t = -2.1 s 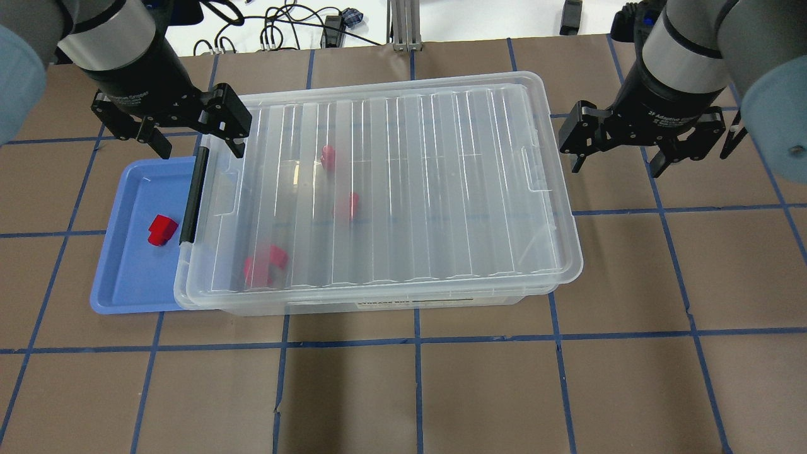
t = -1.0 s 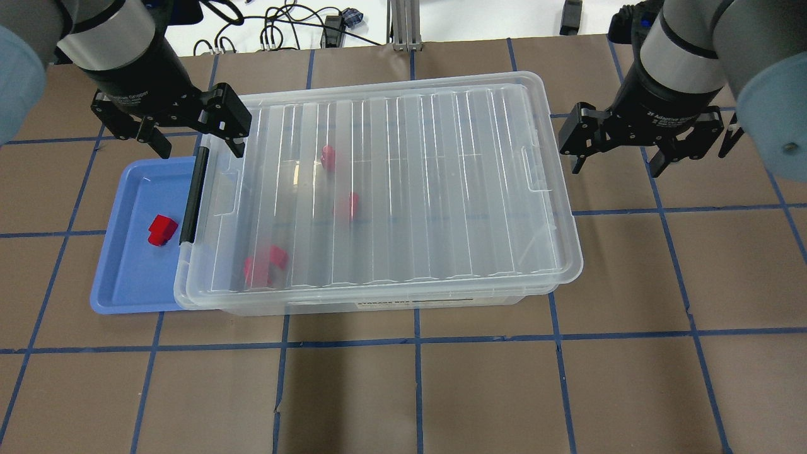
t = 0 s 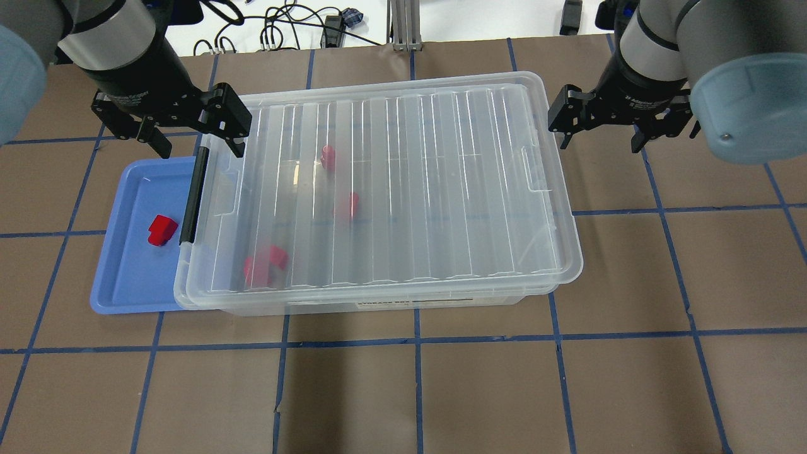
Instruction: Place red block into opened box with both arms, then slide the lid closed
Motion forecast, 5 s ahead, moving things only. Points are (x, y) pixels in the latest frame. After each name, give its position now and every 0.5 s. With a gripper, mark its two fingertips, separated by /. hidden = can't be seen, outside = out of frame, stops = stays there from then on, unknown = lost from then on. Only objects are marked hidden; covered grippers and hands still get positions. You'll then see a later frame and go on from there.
clear plastic lid: (380, 190) (380, 190) (380, 190) (380, 190) (395, 189) (418, 188) (455, 186) (483, 184) (502, 182) (512, 182) (518, 182)
red block: (161, 230) (161, 230) (161, 230) (161, 230) (161, 230) (161, 230) (161, 230) (161, 230) (161, 230) (159, 222) (155, 212)
robot's left gripper: (172, 153)/(239, 151) (171, 149)/(238, 147) (141, 141)/(209, 134) (98, 156)/(162, 141) (105, 171)/(153, 153) (117, 182)/(160, 169) (121, 201)/(163, 190) (135, 217)/(175, 212) (147, 227)/(186, 227) (157, 224)/(185, 227) (159, 210)/(174, 212)
robot's right gripper: (566, 144)/(631, 148) (555, 167)/(615, 171) (549, 164)/(606, 167) (546, 165)/(601, 168) (557, 165)/(612, 167) (580, 160)/(636, 161) (615, 158)/(673, 157) (641, 158)/(699, 155) (664, 152)/(722, 145) (670, 150)/(730, 141) (677, 150)/(736, 141)

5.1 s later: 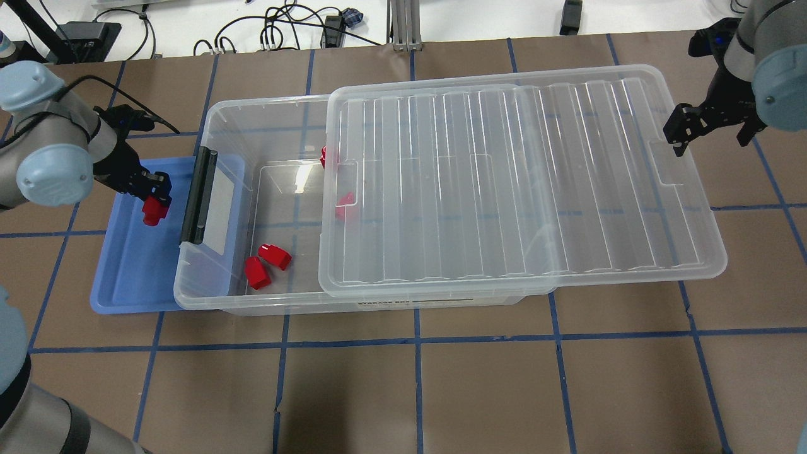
red block: (154, 209) (139, 153) (192, 122) (243, 147) (263, 170) (276, 194) (284, 213) stops
robot's left gripper: (153, 201)/(168, 202) (131, 141)/(147, 142) (190, 114)/(208, 114) (238, 139)/(256, 137) (258, 167)/(275, 165) (272, 187)/(289, 185) (279, 207)/(295, 205) (275, 206)/(299, 203) (266, 194)/(302, 190) (247, 174)/(288, 169) (205, 137)/(264, 130)
robot's right gripper: (681, 151)/(740, 141) (687, 151)/(746, 141) (690, 151)/(749, 141) (691, 151)/(750, 140) (693, 144)/(754, 132) (696, 145)/(758, 134) (696, 150)/(758, 140) (697, 152)/(760, 143) (698, 154)/(761, 146) (699, 152)/(763, 144) (713, 153)/(778, 148)

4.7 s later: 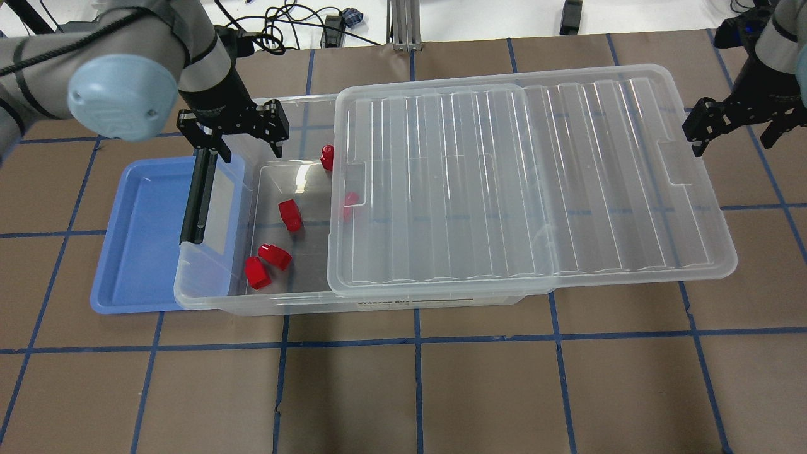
clear plastic lid: (530, 180) (530, 180) (530, 180) (530, 180) (518, 181) (491, 183) (445, 186) (423, 188) (404, 189) (387, 190) (387, 190)
robot's left gripper: (232, 159)/(278, 154) (196, 134)/(257, 127) (187, 128)/(250, 124) stops
robot's right gripper: (700, 151)/(764, 144) (726, 155)/(792, 151) (727, 158)/(791, 155) (719, 157)/(780, 155) (692, 156)/(751, 155) (664, 154)/(721, 153) (621, 157)/(677, 157) (583, 159)/(638, 161) (570, 160)/(625, 162) (571, 149)/(627, 152) (579, 157)/(642, 161)

